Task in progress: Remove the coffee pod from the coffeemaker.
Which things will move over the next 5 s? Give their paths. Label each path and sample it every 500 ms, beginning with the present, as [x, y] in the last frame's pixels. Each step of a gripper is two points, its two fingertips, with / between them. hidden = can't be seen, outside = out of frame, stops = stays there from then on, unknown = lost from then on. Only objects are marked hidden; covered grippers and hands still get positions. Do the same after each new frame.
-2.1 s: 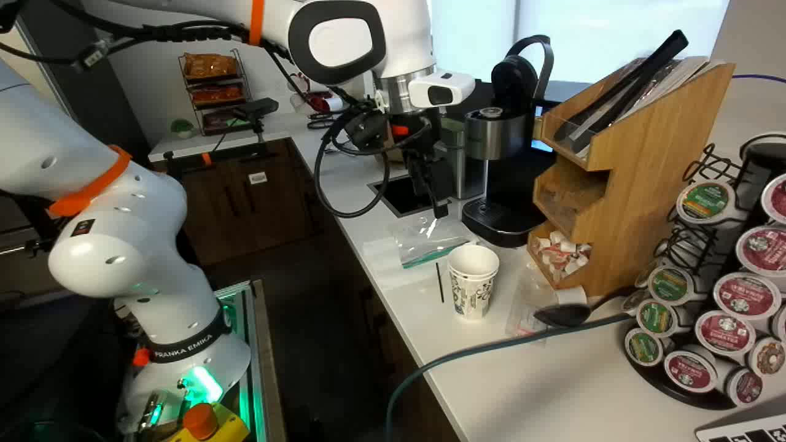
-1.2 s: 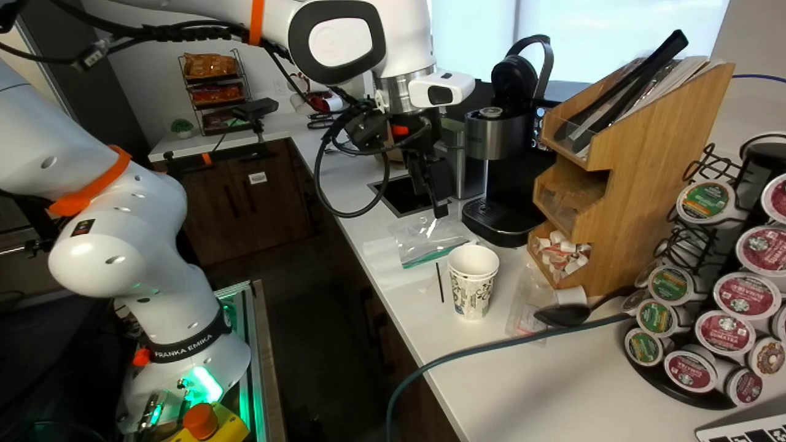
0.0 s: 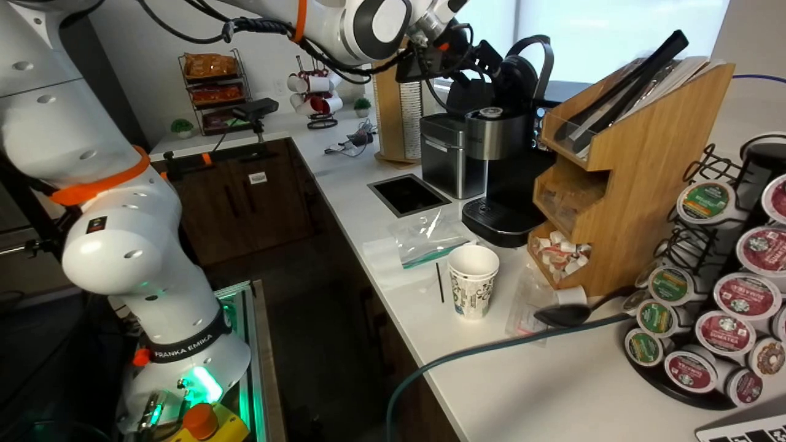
gripper: [500, 83]/[470, 87] [507, 90]/[478, 91] [519, 102]/[493, 97] [502, 107]/[479, 100] [504, 109]/[481, 102] [507, 114]/[484, 107] [506, 111]/[494, 108] [498, 97]/[498, 97] [508, 88]/[500, 88] [508, 106]/[489, 103] [506, 112]/[486, 108]

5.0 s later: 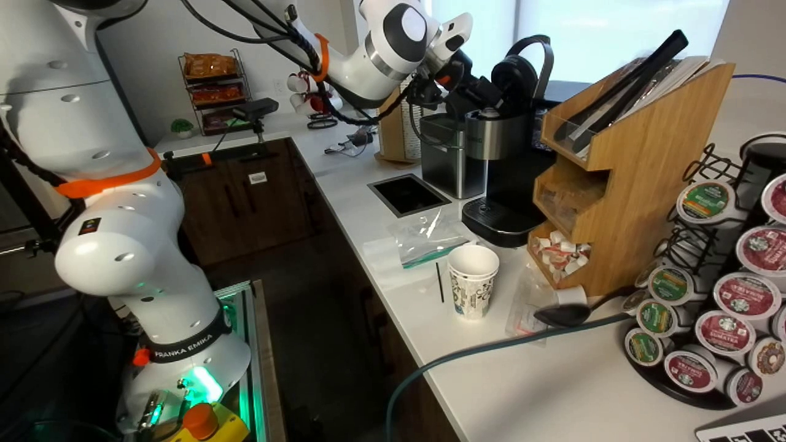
white coffee pod: [490, 119] [490, 119] [490, 119] [491, 116] [492, 108] [475, 96] [452, 83] [439, 115] [430, 163] [423, 186] [421, 200]
gripper: [506, 112]/[486, 108] [504, 113]/[486, 109] [499, 114]/[479, 111] [497, 115]/[484, 113] [500, 106]/[487, 106] [495, 84]/[481, 83] [461, 76]/[449, 74] [455, 66]/[447, 67] [442, 156]/[438, 150] [428, 187]/[425, 178] [430, 195]/[427, 189]

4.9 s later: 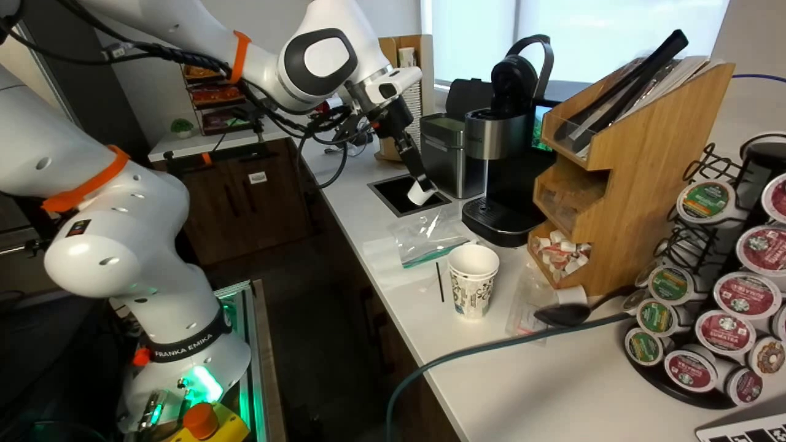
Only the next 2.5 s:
white coffee pod: [420, 192] [423, 223] [431, 242] [439, 250] [445, 254] [447, 260]
gripper: [429, 189]/[426, 182] [429, 219]/[427, 213] [435, 235]/[435, 230] [444, 244]/[442, 239] [452, 247]/[448, 240] [453, 252]/[447, 241]

